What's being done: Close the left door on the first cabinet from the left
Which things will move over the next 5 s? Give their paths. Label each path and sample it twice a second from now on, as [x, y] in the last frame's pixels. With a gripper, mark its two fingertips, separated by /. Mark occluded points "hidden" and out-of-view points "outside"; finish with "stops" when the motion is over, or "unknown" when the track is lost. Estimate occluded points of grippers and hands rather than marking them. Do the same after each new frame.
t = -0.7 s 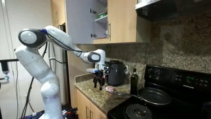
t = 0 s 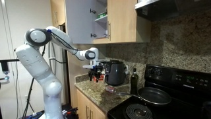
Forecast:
light wooden cabinet door: [79, 20] [79, 20] [79, 20] [79, 20] [79, 20] [79, 20] [80, 20] [80, 20] [81, 20] [88, 20] [94, 21]
gripper: [97, 82]/[91, 81] [95, 73]/[89, 73] [89, 66]/[83, 66] [85, 58]/[78, 58] [74, 52]/[66, 53] [72, 48]/[65, 49] [72, 42]/[65, 42] [73, 38]/[66, 38] [76, 35]/[70, 35] [87, 33]/[82, 34] [92, 34]/[87, 33]

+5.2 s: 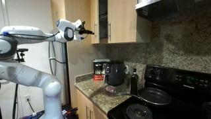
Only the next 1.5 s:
gripper: [94, 33]/[89, 33] [112, 28]/[109, 27] [109, 32]/[105, 30] [102, 38]/[97, 35]

